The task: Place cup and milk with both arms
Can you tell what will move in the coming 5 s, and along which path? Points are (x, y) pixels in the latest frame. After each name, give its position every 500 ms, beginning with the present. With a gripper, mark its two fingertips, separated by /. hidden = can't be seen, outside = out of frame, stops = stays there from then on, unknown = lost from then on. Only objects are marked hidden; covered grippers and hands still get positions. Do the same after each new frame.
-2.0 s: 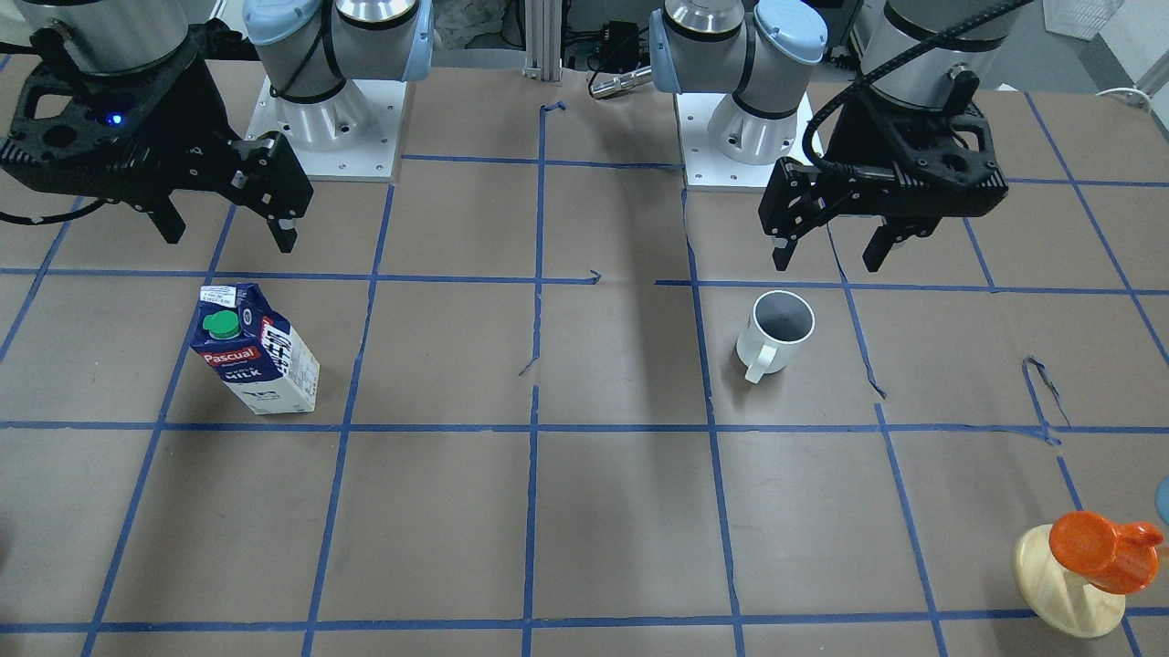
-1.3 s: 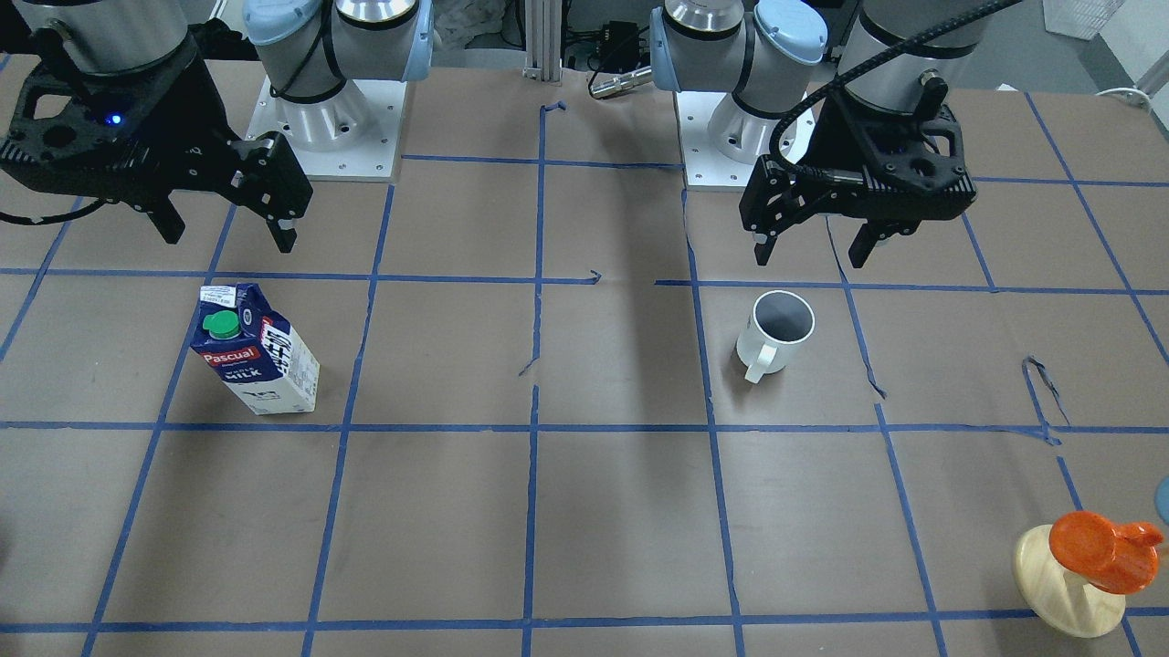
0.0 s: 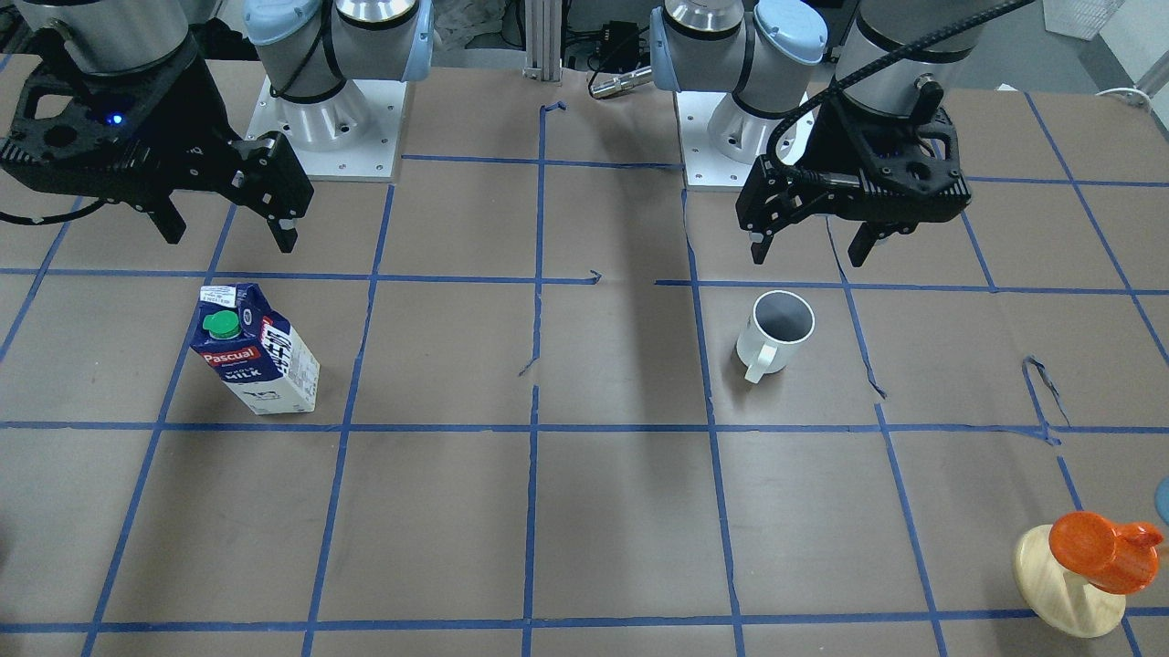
white mug: (776, 334) (776, 334) (776, 334) (776, 334) (774, 333) (765, 329) (756, 325) (710, 317) (592, 301) (569, 306) (557, 314)
robot's left gripper: (849, 260)/(760, 258) (848, 258)/(759, 257) (858, 255)/(773, 254) (867, 288)/(799, 285) (849, 303)/(792, 302) (834, 314)/(783, 313) (803, 318)/(800, 318) (752, 309)/(749, 309) (620, 284)/(617, 285) (584, 280)/(581, 281) (577, 292)/(574, 293)
robot's right gripper: (287, 244)/(184, 237) (290, 243)/(188, 236) (292, 242)/(190, 236) (292, 242)/(190, 236) (292, 242)/(190, 236) (292, 243)/(191, 237) (292, 243)/(191, 237) (293, 243)/(191, 237) (292, 243)/(191, 237) (286, 259)/(184, 255) (274, 298)/(178, 302)

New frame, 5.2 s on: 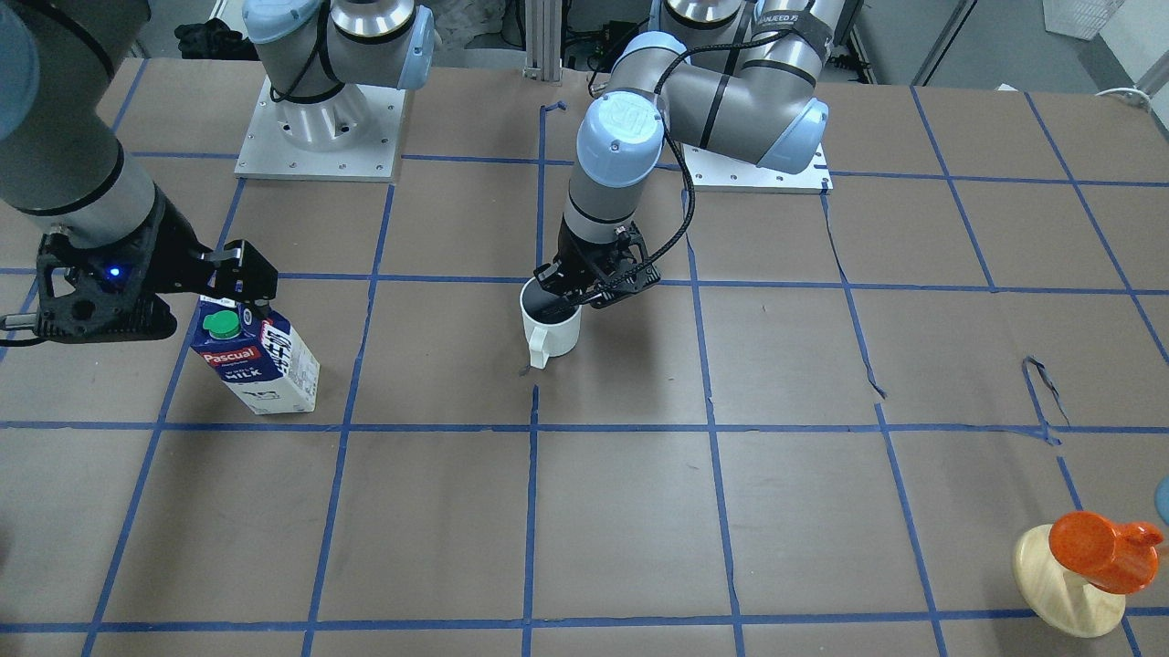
blue and white milk carton: (258, 352) (258, 352) (258, 352) (254, 354) (251, 355) (315, 338) (413, 311) (477, 294) stops
robot's left gripper: (576, 295)/(572, 296) (595, 293)/(561, 304) (727, 300)/(658, 307) (876, 257)/(791, 255) (905, 254)/(815, 255) stops
robot's right gripper: (263, 310)/(173, 315) (265, 314)/(185, 317) (274, 317)/(204, 319) (261, 320)/(219, 321) (252, 321)/(223, 321) (327, 312)/(299, 313) (451, 277)/(425, 278) (490, 260)/(466, 261) (495, 260)/(457, 262) (479, 254)/(402, 254) (399, 206)/(303, 205)

